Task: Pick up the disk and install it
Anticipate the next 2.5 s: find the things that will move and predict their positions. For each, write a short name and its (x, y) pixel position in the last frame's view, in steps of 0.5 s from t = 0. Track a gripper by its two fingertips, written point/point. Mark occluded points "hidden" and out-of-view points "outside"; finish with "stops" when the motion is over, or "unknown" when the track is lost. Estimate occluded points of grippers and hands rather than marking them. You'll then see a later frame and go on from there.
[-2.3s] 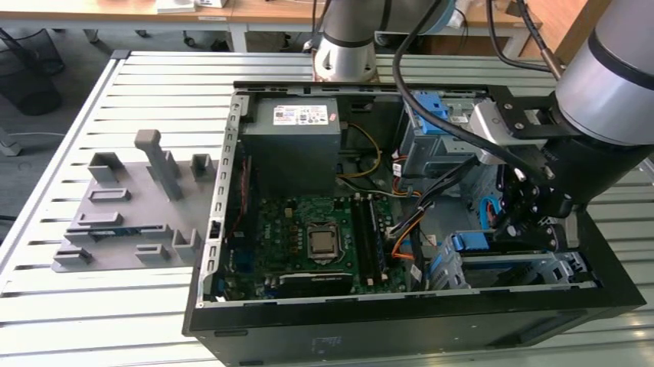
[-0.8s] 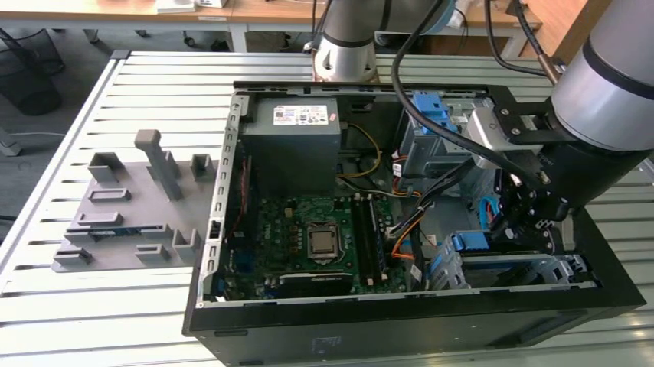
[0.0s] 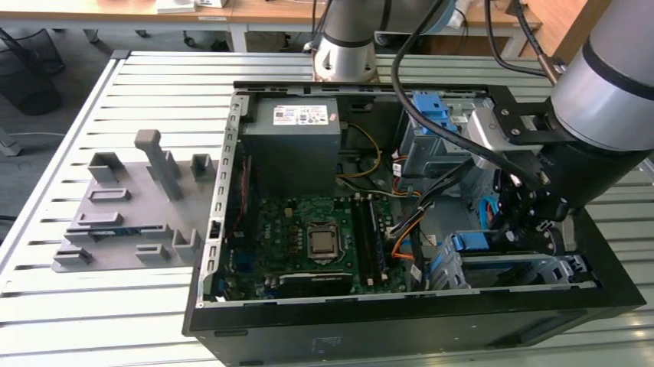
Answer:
gripper: (499, 230)/(502, 237) (500, 226)/(504, 237) (502, 223)/(507, 234) (505, 220)/(510, 230) (508, 225)/(508, 225) (508, 225)/(508, 225)

